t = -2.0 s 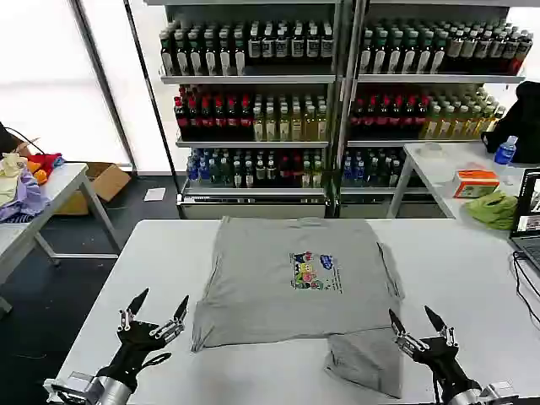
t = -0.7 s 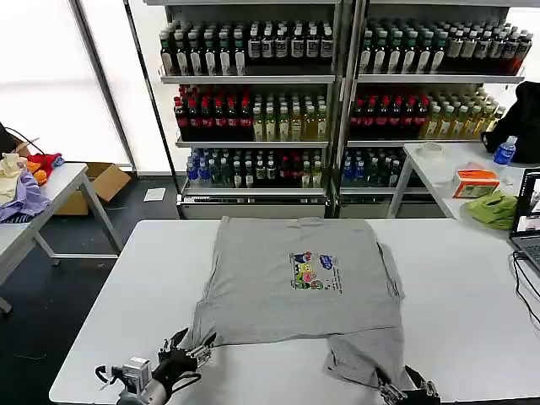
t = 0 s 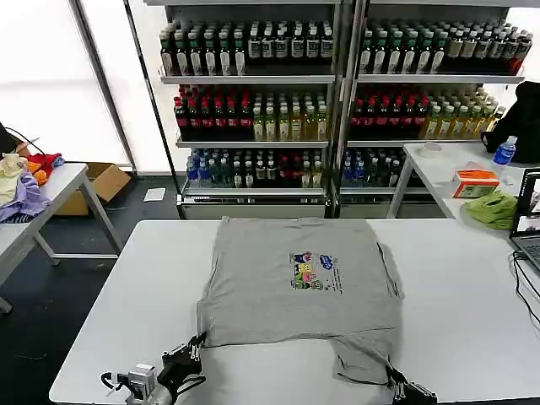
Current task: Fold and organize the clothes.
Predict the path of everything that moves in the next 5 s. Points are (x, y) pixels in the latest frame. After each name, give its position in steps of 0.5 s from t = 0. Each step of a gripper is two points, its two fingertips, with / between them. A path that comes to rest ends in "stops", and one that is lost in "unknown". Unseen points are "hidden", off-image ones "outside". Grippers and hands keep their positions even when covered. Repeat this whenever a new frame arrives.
gray printed T-shirt: (302, 290) (300, 294) (301, 289) (300, 271) (297, 264) (297, 264) (299, 264) (299, 264) (300, 268) (296, 281) (289, 307)
robot's left gripper: (205, 332)/(205, 332) (200, 336)/(201, 337) (196, 323)/(196, 323) (206, 288)/(206, 288) (203, 263)/(227, 265) (187, 262)/(211, 263) (197, 285)/(222, 287) (216, 294)/(217, 294) (215, 295)/(216, 296) (204, 313)/(204, 313) (164, 348)/(195, 350)
robot's right gripper: (388, 367)/(388, 367) (388, 374)/(388, 374) (390, 326)/(390, 326) (394, 270)/(394, 270) (364, 254)/(390, 253) (372, 256)/(400, 254) (392, 288)/(392, 288) (392, 298)/(392, 298) (391, 298)/(391, 298) (389, 316)/(389, 316) (376, 352)/(408, 347)

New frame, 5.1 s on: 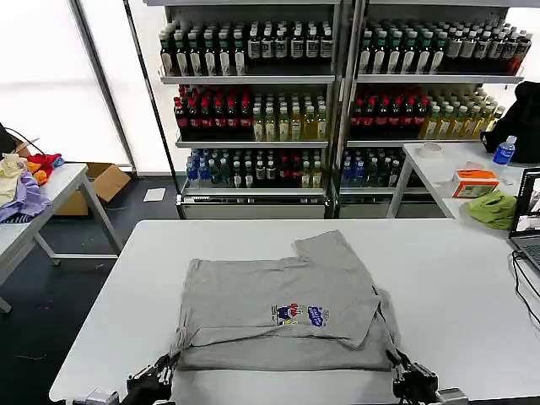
gray printed T-shirt: (288, 312) (288, 312) (288, 312) (288, 312) (288, 312) (288, 312) (288, 312) (288, 311) (289, 318) (292, 332) (293, 334)
robot's left gripper: (162, 350)/(193, 353) (145, 334)/(177, 339) (162, 294)/(189, 300) (178, 265)/(201, 269) (198, 262)/(198, 262) (204, 267)/(204, 268) (202, 262)/(202, 262) (194, 254)/(195, 254) (184, 271)/(185, 271) (173, 307)/(200, 318) (162, 313)/(192, 323)
robot's right gripper: (377, 351)/(408, 345) (374, 305)/(404, 298) (351, 251)/(374, 244) (335, 236)/(356, 230) (339, 237)/(339, 237) (333, 239)/(333, 239) (334, 235)/(334, 235) (345, 234)/(345, 234) (369, 263)/(369, 263) (367, 310)/(396, 303) (391, 298)/(421, 292)

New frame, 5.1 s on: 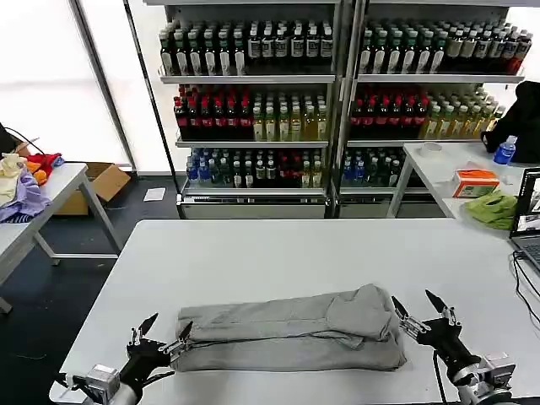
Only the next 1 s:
robot's left gripper: (160, 314)/(191, 321) (178, 327)/(188, 327) (194, 339)/(195, 338)

